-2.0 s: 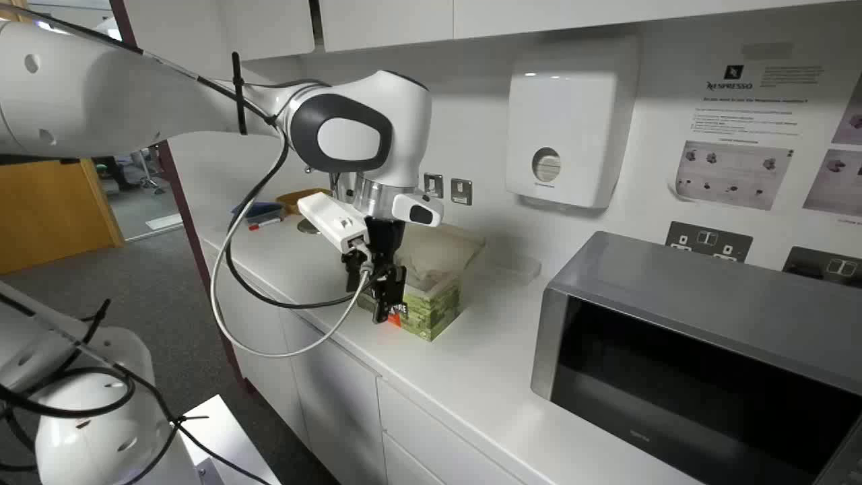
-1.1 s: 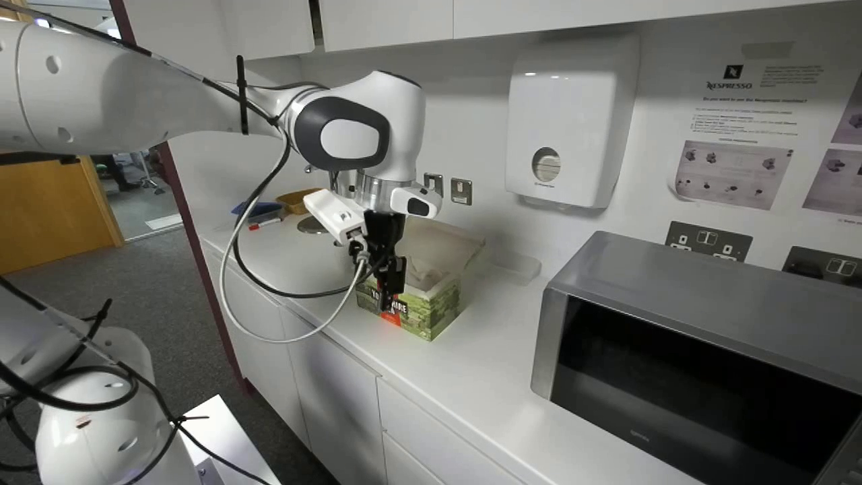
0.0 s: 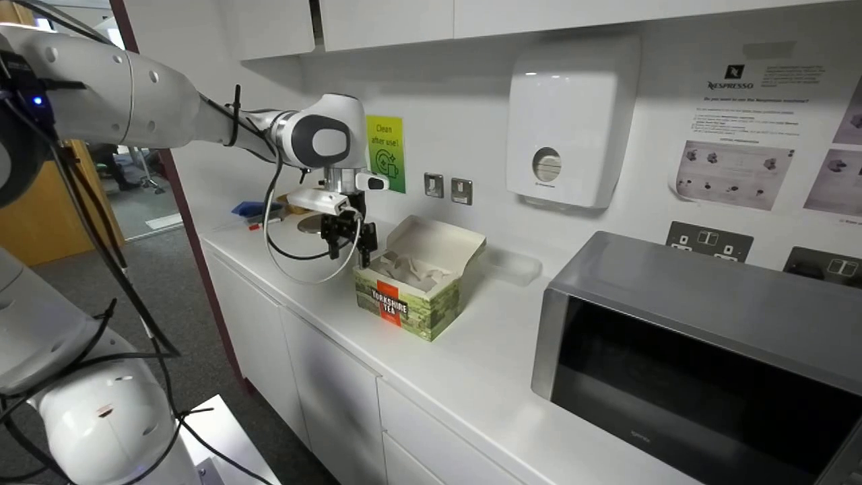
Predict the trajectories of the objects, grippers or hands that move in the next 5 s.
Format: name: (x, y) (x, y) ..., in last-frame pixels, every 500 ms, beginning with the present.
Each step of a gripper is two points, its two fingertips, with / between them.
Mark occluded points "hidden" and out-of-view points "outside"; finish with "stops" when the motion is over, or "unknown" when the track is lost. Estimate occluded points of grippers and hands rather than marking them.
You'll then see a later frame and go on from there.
white tea bag: hidden hidden (342, 244) (342, 244) (342, 244) (342, 244) (342, 244) (342, 244) (342, 244) (343, 238) (348, 227)
gripper: (365, 269)/(337, 260) (360, 266)/(337, 255) (351, 242)/(341, 227) (346, 241)/(340, 224) (346, 243)/(344, 226) (343, 232)/(349, 215) (344, 235)/(353, 219) (344, 243)/(352, 227) (342, 239)/(346, 230) (344, 233)/(344, 232) (344, 219)/(344, 218)

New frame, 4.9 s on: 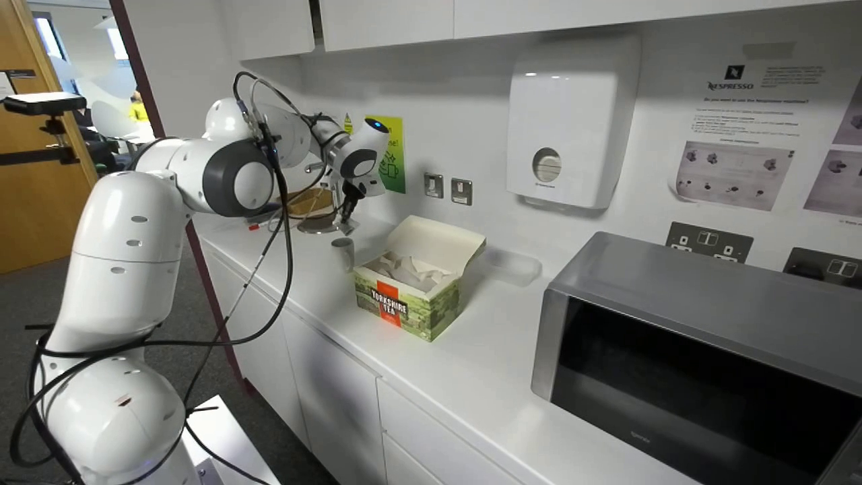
white tea bag: (346, 226) (352, 228) (384, 242) (416, 258) (419, 258) (414, 255) (410, 247) (402, 261) (398, 268) stops
gripper: (344, 224)/(344, 223) (348, 225)/(348, 224) (380, 241)/(380, 240) (414, 262)/(414, 261) (426, 255)/(426, 255) (409, 254)/(409, 253) (408, 246)/(407, 245) (398, 260)/(398, 259) (393, 272)/(391, 264) (390, 270)/(386, 255) (380, 239)/(373, 230)

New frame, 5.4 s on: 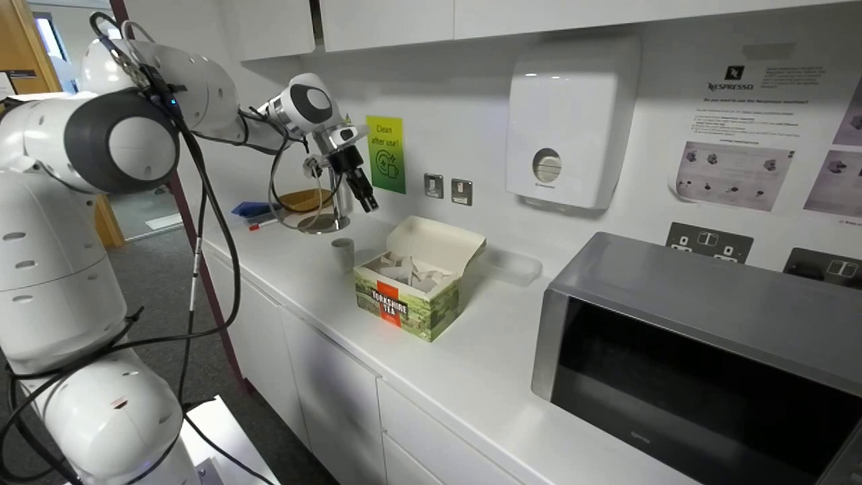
gripper: (377, 210)/(371, 211) (376, 208)/(369, 210) (395, 207)/(387, 213) (406, 205)/(396, 209) (413, 211)/(403, 214) (417, 214)/(406, 217) (414, 217)/(404, 220) (418, 220)/(407, 223) (420, 223)/(410, 226) (419, 217)/(412, 225) (416, 210)/(413, 222)

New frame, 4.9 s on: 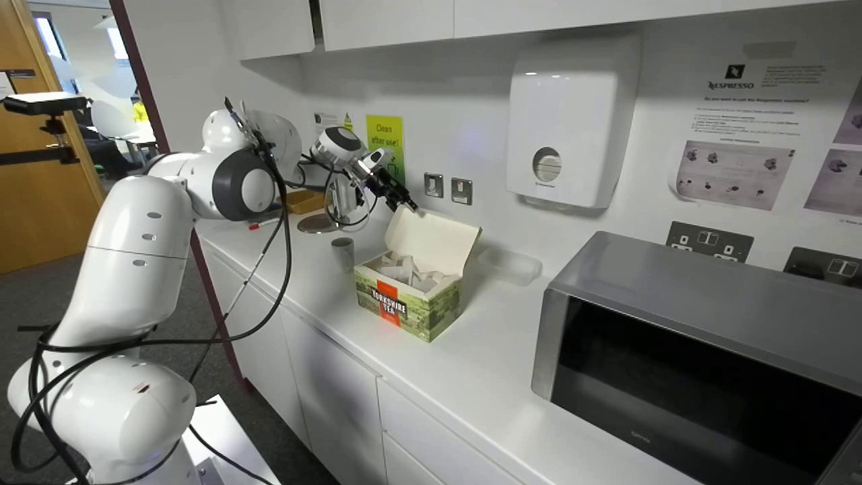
green Yorkshire Tea box: (418, 276) (416, 276) (414, 278) (412, 282) (409, 287) stops
gripper: (417, 211)/(413, 222) (410, 208)/(410, 221) (402, 205)/(403, 220) (395, 214)/(393, 229) (388, 223)/(385, 237) (388, 243)/(384, 251) (418, 246)/(408, 250) (406, 242)/(391, 239) (386, 247)/(369, 238) (395, 259)/(379, 250) (412, 266)/(396, 255)

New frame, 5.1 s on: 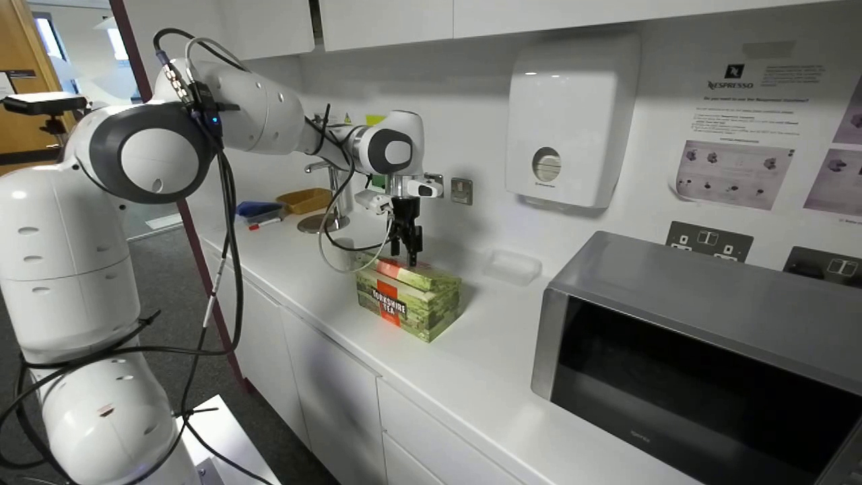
gripper: (412, 268)/(396, 257) (409, 281)/(394, 269) (410, 291)/(398, 278) (411, 295)/(401, 282) (409, 281)/(398, 269) (394, 247)/(381, 237) (393, 249)/(382, 238) (383, 241)/(380, 229) (376, 242)/(384, 229) (376, 245)/(390, 233) (374, 250)/(389, 239)

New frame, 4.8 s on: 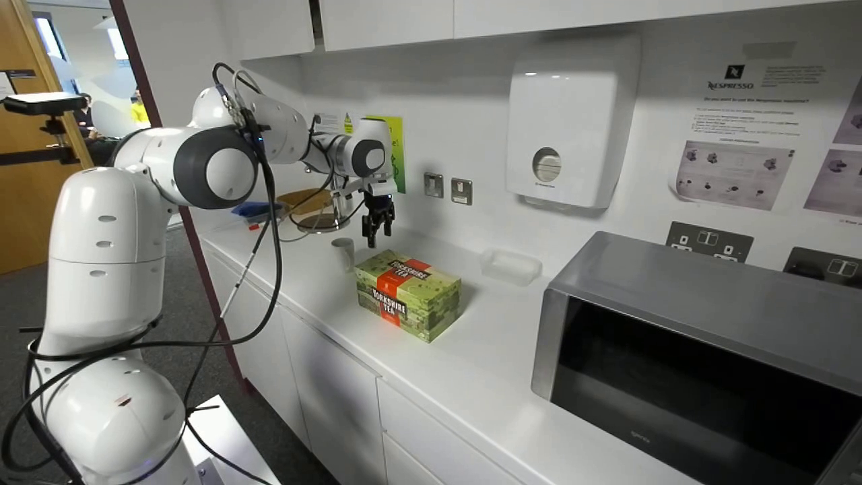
green Yorkshire Tea box: (409, 295) (409, 295) (412, 297) (423, 303) (432, 309) (436, 311) (449, 318) (466, 329) (476, 340) stops
gripper: (374, 248)/(388, 236) (375, 257)/(389, 246) (376, 267)/(390, 255) (387, 266)/(403, 255) (394, 268)/(412, 257) (382, 280)/(398, 270) (391, 288)/(411, 278) (405, 293)/(428, 282) (413, 302)/(438, 291) (412, 304)/(436, 292) (408, 299)/(429, 287)

